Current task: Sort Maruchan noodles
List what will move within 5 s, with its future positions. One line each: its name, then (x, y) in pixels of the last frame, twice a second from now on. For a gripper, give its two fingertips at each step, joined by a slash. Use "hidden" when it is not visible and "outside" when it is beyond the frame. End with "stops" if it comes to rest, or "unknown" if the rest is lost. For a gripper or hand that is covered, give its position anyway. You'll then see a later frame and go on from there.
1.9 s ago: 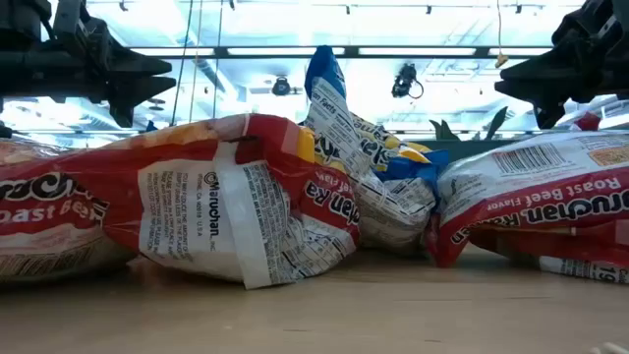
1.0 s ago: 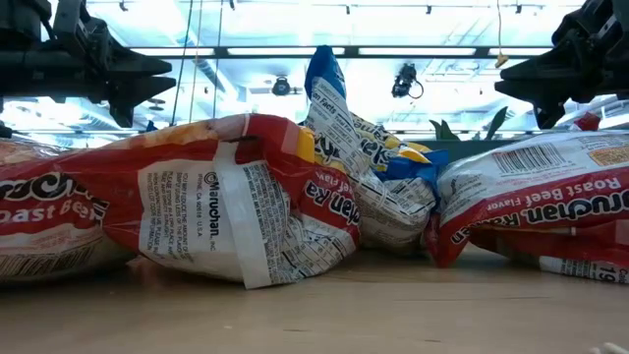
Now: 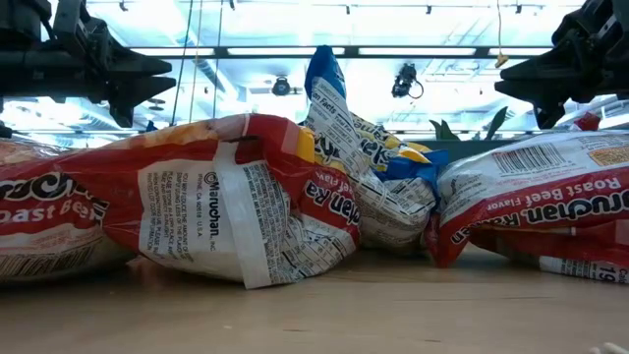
blue and yellow noodle packet: (204, 175) (204, 175) (204, 175) (204, 175) (204, 175) (204, 175) (204, 175) (208, 163) (239, 131) (319, 102) hidden
robot's left gripper: (177, 84)/(172, 70) (177, 84)/(172, 70) (177, 83)/(173, 69) (179, 73)/(172, 56) (184, 81)/(171, 59) (225, 111)/(222, 86) (264, 162)/(267, 144) (253, 169)/(255, 161) (271, 119)/(272, 119) (323, 76)/(323, 75) (325, 138)/(325, 137)

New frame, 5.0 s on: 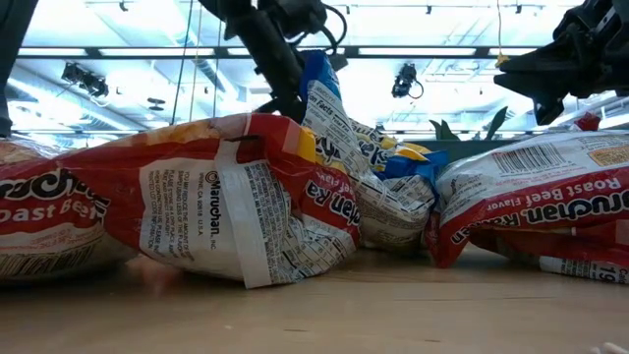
blue and yellow noodle packet: (357, 143) (357, 143) (357, 143) (357, 143) (357, 143) (355, 145) (348, 153) (346, 157) (336, 125) (323, 133) (323, 169)
robot's left gripper: (325, 138)/(325, 137) (332, 152)/(333, 152) (318, 157)/(327, 153) (336, 75)/(335, 61) (363, 119)/(366, 111) (373, 148)/(374, 138) (362, 173)/(361, 171) (354, 140)/(355, 140) (345, 64)/(345, 63) (311, 110)/(311, 110) (315, 142)/(316, 142)
robot's right gripper: (498, 68)/(493, 79) (498, 67)/(493, 78) (498, 66)/(493, 78) (498, 63)/(492, 75) (498, 61)/(492, 73) (498, 61)/(492, 73) (498, 60)/(492, 72) (498, 59)/(492, 71) stops

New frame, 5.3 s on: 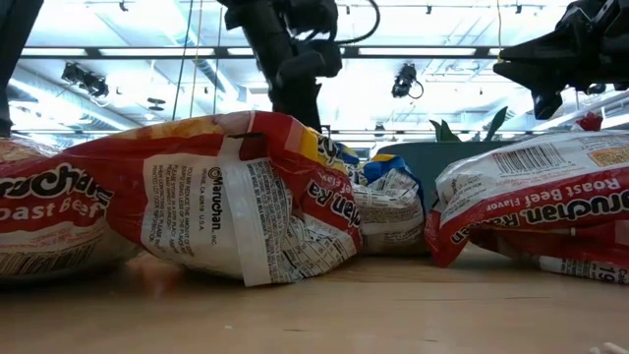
blue and yellow noodle packet: (350, 205) (350, 205) (350, 205) (349, 205) (345, 204) (318, 164) (293, 109) (298, 110) hidden hidden hidden
robot's left gripper: (318, 144)/(321, 141) (315, 99)/(319, 85) (293, 97)/(296, 72) (283, 142)/(280, 129) (275, 145)/(270, 141) (272, 133)/(272, 132) (295, 54)/(295, 54) (284, 86)/(284, 86) (245, 140)/(245, 140) (254, 150)/(256, 149) (239, 155)/(242, 157)

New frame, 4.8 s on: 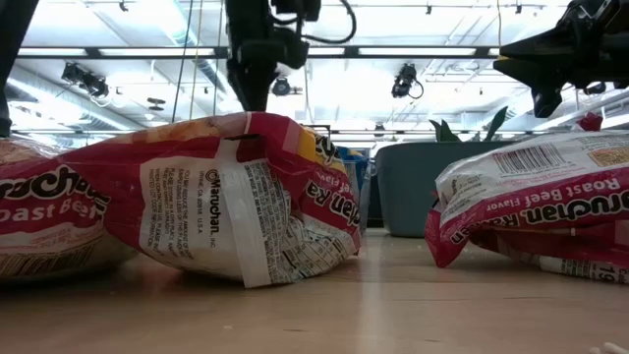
robot's left gripper: (257, 127)/(261, 127) (237, 169)/(239, 171) (306, 138)/(311, 138) (318, 167)/(322, 167) (267, 95)/(267, 81) (119, 158)/(109, 157) (111, 212)/(98, 216) (133, 216)/(122, 219) (125, 217)/(124, 217) (151, 123)/(150, 123) (160, 83)/(160, 83)

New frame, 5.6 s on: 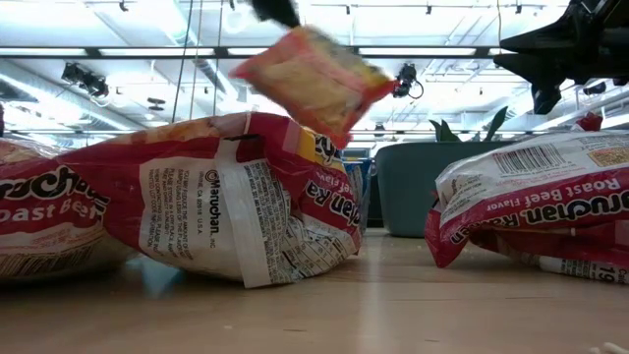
orange noodle packet: (314, 83) (398, 71) (435, 106) hidden hidden hidden hidden hidden hidden hidden hidden
robot's left gripper: (307, 34)/(307, 34) (387, 30)/(387, 30) (434, 82)/(434, 82) (403, 148)/(411, 143) (346, 108)/(340, 92) (215, 117)/(200, 104) (119, 177)/(105, 167) (82, 223)/(67, 215) (67, 244)/(57, 242) (87, 210)/(87, 209) (299, 86)/(299, 86)

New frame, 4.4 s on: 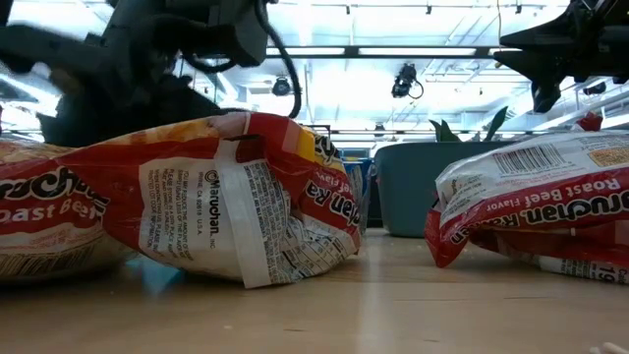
orange noodle packet: hidden hidden hidden (425, 105) (428, 133) (430, 150) hidden hidden hidden hidden hidden
robot's left gripper: (65, 232)/(64, 232) (266, 103)/(266, 103) (388, 34)/(388, 34) (420, 59)/(421, 58) (419, 95)/(420, 95) (427, 117)/(427, 117) (426, 122)/(438, 111) (369, 81)/(367, 53) (308, 127)/(298, 118) (258, 118)/(252, 101) (260, 90)/(250, 73)
robot's right gripper: (500, 41)/(493, 54) (500, 41)/(493, 54) (500, 41)/(493, 55) (500, 41)/(493, 54) (500, 41)/(493, 54) (500, 41)/(493, 54) (500, 41)/(493, 54) (500, 41)/(493, 54) (500, 41)/(493, 54) (500, 41)/(493, 54) (506, 10)/(499, 26)

